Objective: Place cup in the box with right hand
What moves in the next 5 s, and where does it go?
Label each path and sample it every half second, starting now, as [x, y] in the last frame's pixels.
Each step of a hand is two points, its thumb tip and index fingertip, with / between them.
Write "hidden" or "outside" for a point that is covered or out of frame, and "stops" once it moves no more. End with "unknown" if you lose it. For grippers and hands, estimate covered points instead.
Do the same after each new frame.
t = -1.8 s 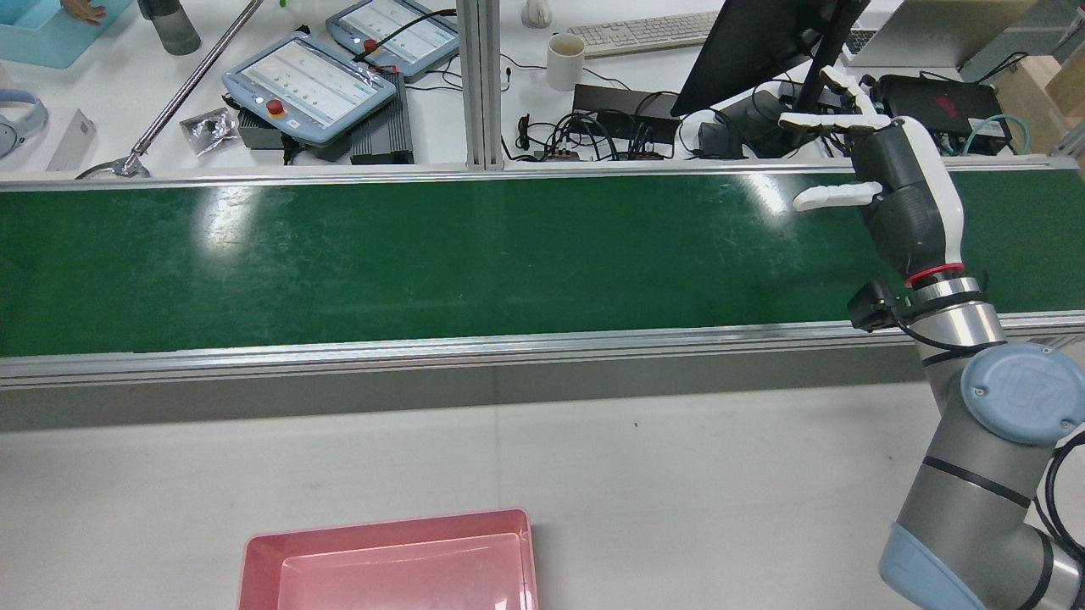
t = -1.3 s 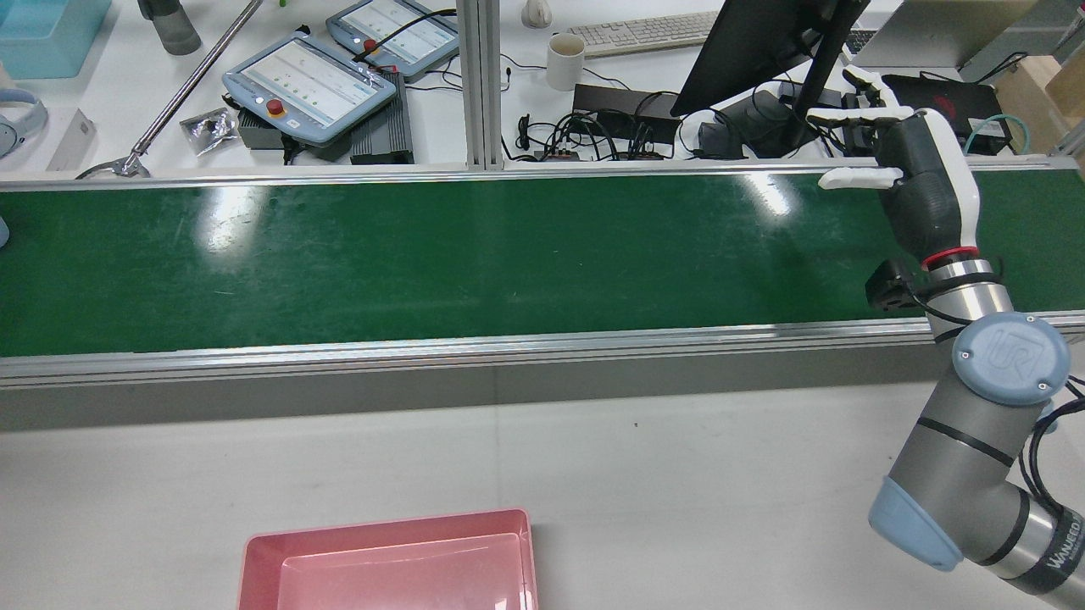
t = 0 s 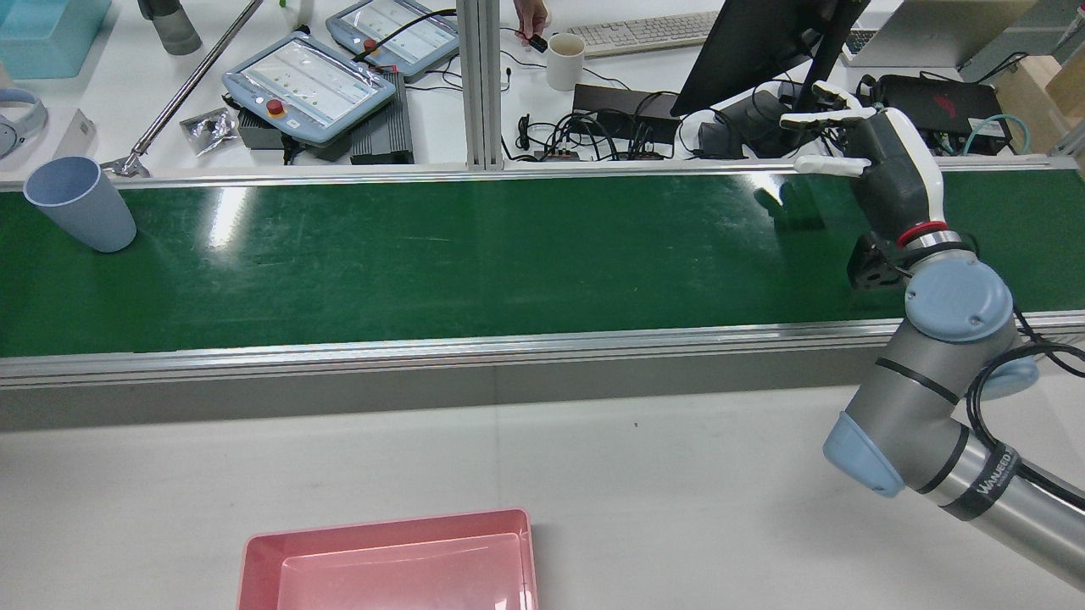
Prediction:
blue plastic cup: [81, 203] [139, 202] [194, 200] [248, 198] [302, 197] [355, 195] [409, 193] [461, 192] [514, 190] [569, 188] [620, 188]
five-fingered robot hand: [795, 164]/[782, 117] [750, 173]/[740, 110] [731, 188]/[721, 123] [722, 196]/[716, 125] [721, 205]/[712, 132] [721, 205]/[710, 131] [719, 205]/[709, 132] stops

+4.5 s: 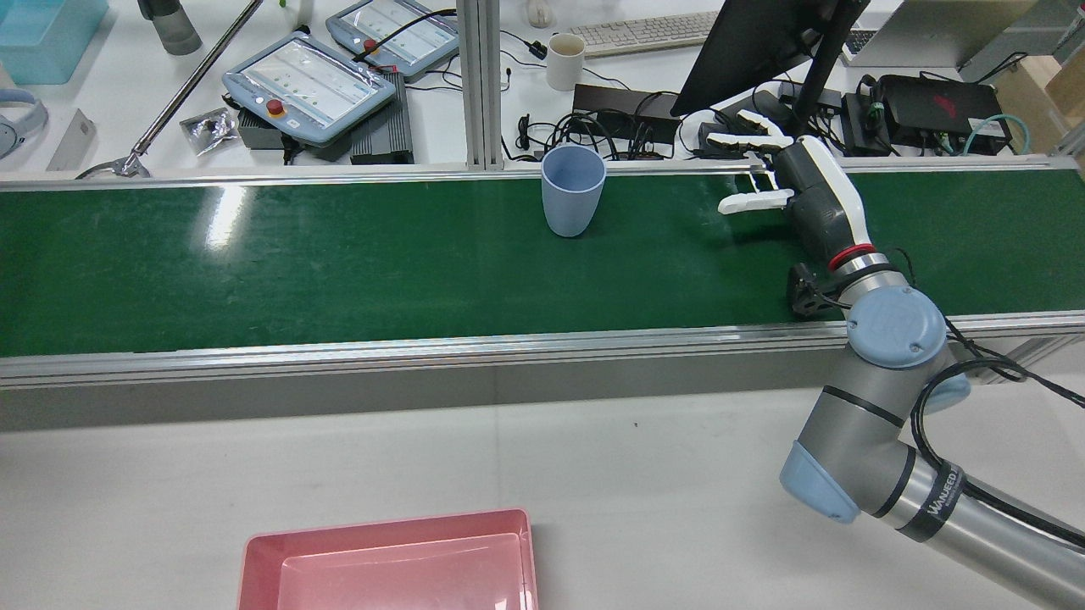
blue plastic cup: [573, 188] [623, 188] [673, 187] [719, 185] [732, 185] [734, 181] [724, 156] [668, 197] [561, 333] [454, 468] [432, 493]
five-fingered robot hand: [721, 207]/[709, 136] [717, 210]/[705, 139] [712, 209]/[701, 140] [712, 210]/[701, 142] [712, 210]/[712, 148] [712, 200]/[718, 145] [702, 182]/[708, 118] [649, 238]/[649, 157] [545, 389]/[534, 289] [442, 539]/[419, 420] [418, 541]/[394, 441]

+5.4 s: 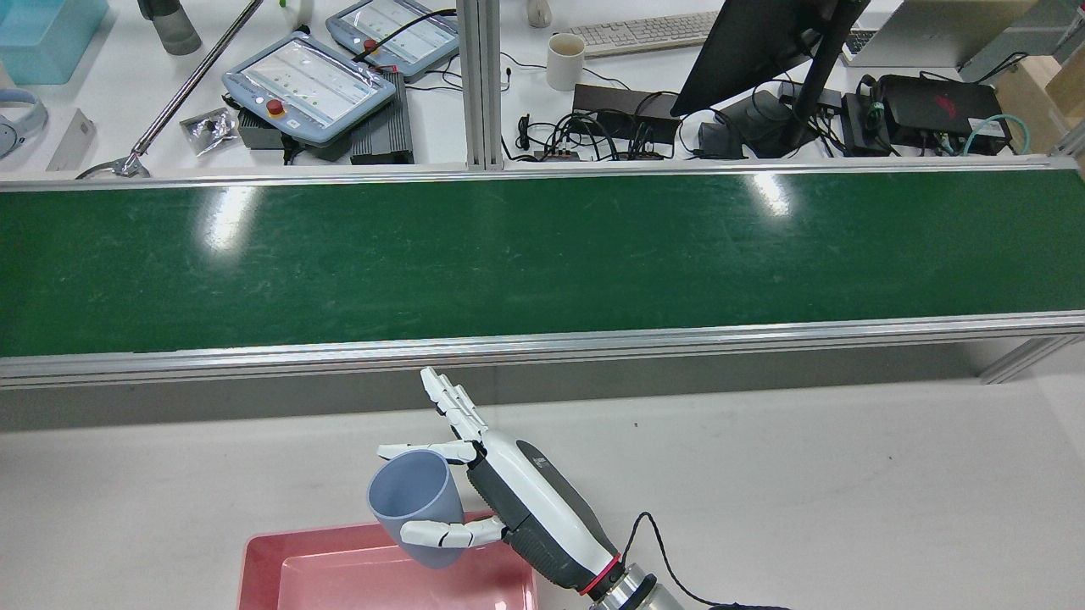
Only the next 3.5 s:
five-fingered robot hand: [404, 532]/[380, 451] [402, 529]/[371, 419] [480, 469]/[423, 343] [585, 357]/[531, 262] [719, 233]/[669, 165] [892, 143]/[840, 94] outside outside

